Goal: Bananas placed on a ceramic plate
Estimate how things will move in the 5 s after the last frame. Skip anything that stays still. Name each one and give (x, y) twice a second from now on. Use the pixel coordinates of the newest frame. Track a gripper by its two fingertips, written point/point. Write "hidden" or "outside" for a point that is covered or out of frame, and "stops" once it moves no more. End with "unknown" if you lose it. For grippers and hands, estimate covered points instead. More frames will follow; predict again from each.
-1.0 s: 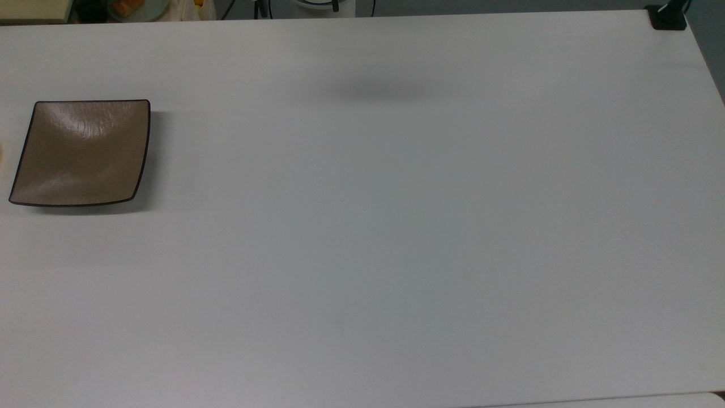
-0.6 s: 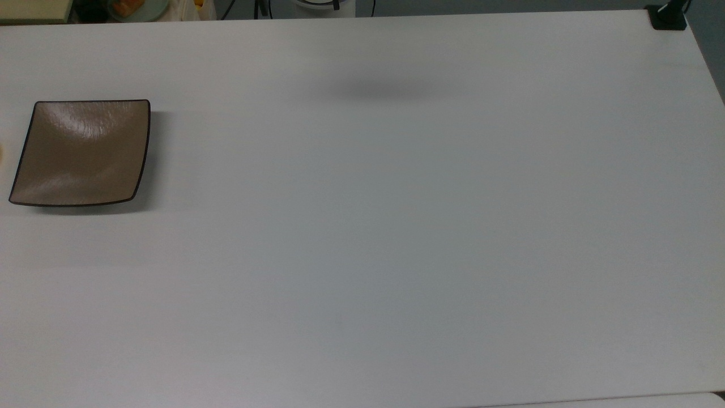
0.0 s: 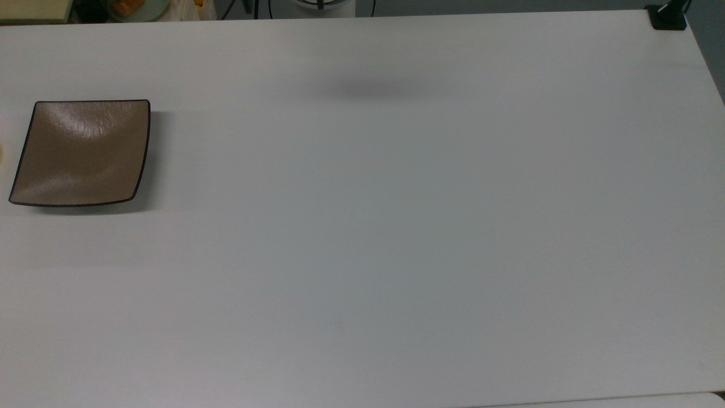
gripper: (247, 1)/outside (171, 0)/(235, 1) (69, 43)/(127, 55) outside/(51, 101) outside outside outside outside outside outside outside

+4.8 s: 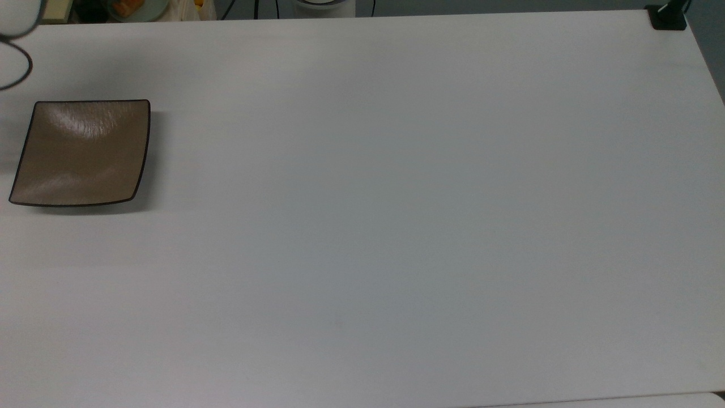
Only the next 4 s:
yellow banana: hidden hidden hidden (96, 140) (97, 156) (95, 158) (97, 150) (92, 150) (89, 151)
gripper: outside outside (60, 102)/(82, 102) (97, 136)/(116, 136) (95, 151)/(114, 152) (83, 150)/(111, 152) (69, 104)/(125, 107) (144, 8)/(204, 6) outside

